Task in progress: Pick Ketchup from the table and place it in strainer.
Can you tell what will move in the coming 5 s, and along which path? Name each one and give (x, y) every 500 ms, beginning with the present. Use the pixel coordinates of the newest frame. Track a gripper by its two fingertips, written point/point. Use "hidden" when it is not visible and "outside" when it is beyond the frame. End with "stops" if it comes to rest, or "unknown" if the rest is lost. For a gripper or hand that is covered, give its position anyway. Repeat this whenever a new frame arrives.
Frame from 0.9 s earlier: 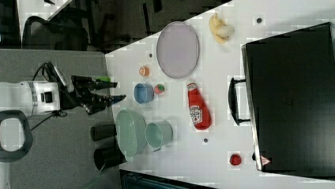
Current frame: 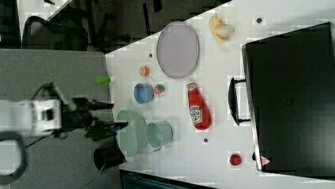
red ketchup bottle: (198, 108) (198, 108) (198, 108) (197, 107) (197, 107) (170, 103) (139, 100) (113, 105) (110, 120) (125, 132) (131, 138)
black two-finger gripper: (127, 124)/(114, 106) (158, 119)/(150, 111) (183, 111)/(180, 111) (192, 108)/(188, 108) (201, 109)/(196, 109) (176, 108)/(171, 107) (145, 105)/(140, 106) (120, 112)/(116, 112) (113, 125)/(110, 125) (120, 135)/(117, 134) (116, 138)/(113, 136)

